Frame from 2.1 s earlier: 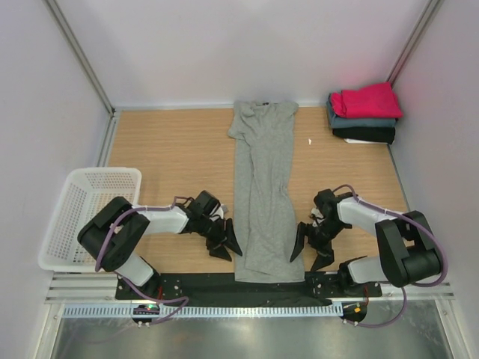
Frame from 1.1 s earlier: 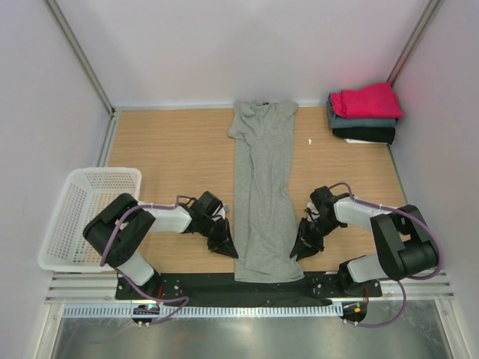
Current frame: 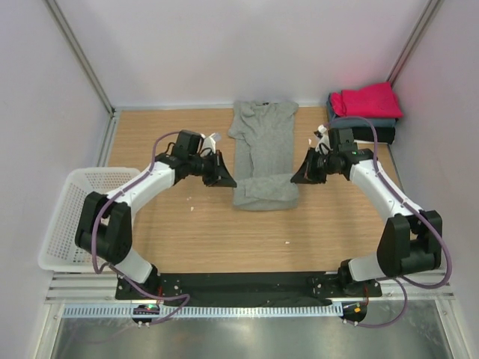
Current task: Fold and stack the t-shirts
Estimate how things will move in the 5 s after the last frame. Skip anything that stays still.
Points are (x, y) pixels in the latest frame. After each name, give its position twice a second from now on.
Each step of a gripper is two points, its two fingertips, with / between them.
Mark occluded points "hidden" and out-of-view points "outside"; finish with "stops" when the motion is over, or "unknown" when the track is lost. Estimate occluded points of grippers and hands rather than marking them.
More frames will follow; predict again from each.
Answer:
gray t-shirt: (264, 156) (264, 151) (264, 148) (264, 144) (264, 144) (264, 144) (264, 144) (264, 144) (264, 145) (263, 147) (263, 151)
robot's left gripper: (236, 185)/(236, 185) (238, 156)/(238, 156) (241, 137)/(241, 137) (234, 135)/(244, 132) (227, 172)/(237, 167) (229, 181)/(239, 175) (232, 188)/(242, 181) (236, 187)/(245, 180) (241, 186)/(242, 185) (240, 180)/(241, 180) (239, 166)/(239, 166)
robot's right gripper: (293, 181)/(294, 181) (291, 159)/(291, 159) (288, 135)/(288, 135) (285, 135)/(294, 138) (289, 167)/(298, 172) (288, 180)/(297, 186) (288, 190)/(296, 195) (285, 186)/(292, 192) (287, 185)/(289, 187) (291, 190)/(292, 191) (298, 170)/(298, 171)

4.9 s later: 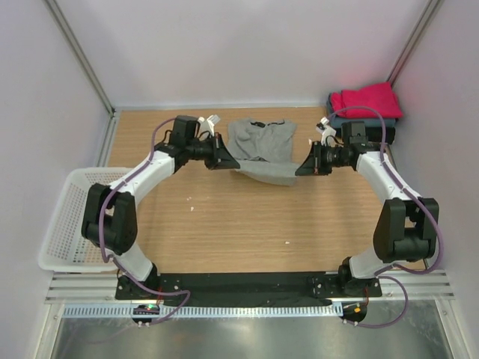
gray t-shirt: (263, 150) (263, 154) (261, 158) (262, 146) (259, 138) (260, 140) (263, 157) (266, 178) stops
robot's left gripper: (239, 166)/(239, 166) (238, 163)/(238, 163) (242, 152)/(242, 152) (244, 122)/(244, 122) (239, 120)/(239, 120) (240, 127)/(240, 127) (239, 172)/(239, 172) (241, 155)/(241, 155) (235, 142)/(244, 143) (231, 155)/(247, 154) (237, 168)/(252, 164)
robot's right gripper: (297, 173)/(298, 173) (298, 169)/(299, 169) (294, 158)/(294, 158) (291, 125)/(291, 125) (286, 124)/(287, 124) (290, 126)/(290, 126) (290, 163)/(291, 163) (292, 144)/(293, 144) (281, 145)/(285, 145) (293, 159)/(302, 160) (293, 178)/(300, 186)

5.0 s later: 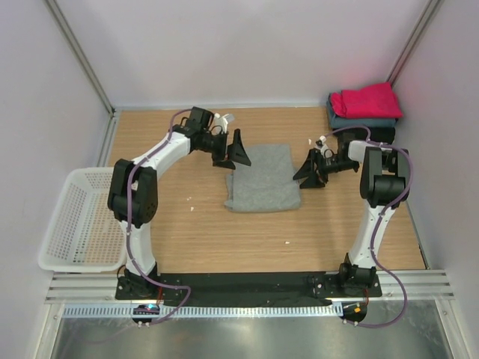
gray t-shirt: (263, 179) (263, 179) (263, 179) (263, 179) (265, 179) (291, 158) (308, 140) (323, 126) (338, 113) (356, 103) (365, 100)
robot's left gripper: (237, 168)/(251, 164) (241, 176)/(256, 171) (241, 176)/(256, 171) (241, 177)/(256, 172) (239, 175)/(254, 171) (206, 173)/(226, 171) (209, 178)/(226, 171) (209, 178)/(226, 171) (210, 179)/(227, 172) (214, 180)/(231, 173) (219, 181)/(236, 176)
robot's right gripper: (294, 178)/(300, 186) (291, 177)/(296, 186) (290, 177)/(297, 185) (279, 176)/(285, 182) (280, 181)/(280, 181) (304, 150)/(305, 150) (320, 122)/(321, 122) (332, 114)/(333, 113) (346, 92)/(347, 92) (379, 85)/(380, 85) (392, 80)/(394, 79)

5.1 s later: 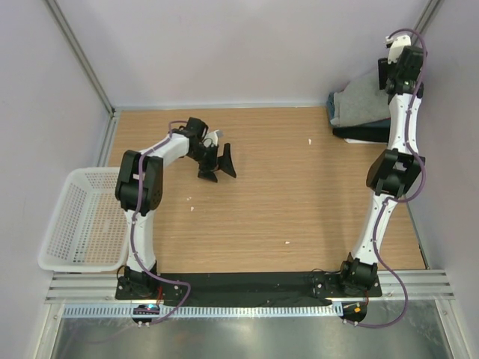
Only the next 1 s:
robot's left gripper: (219, 181)/(236, 176) (214, 170)/(233, 169) (187, 137)/(211, 144)
robot's right gripper: (386, 80)/(403, 76) (374, 91)/(404, 91) (337, 151)/(360, 156)

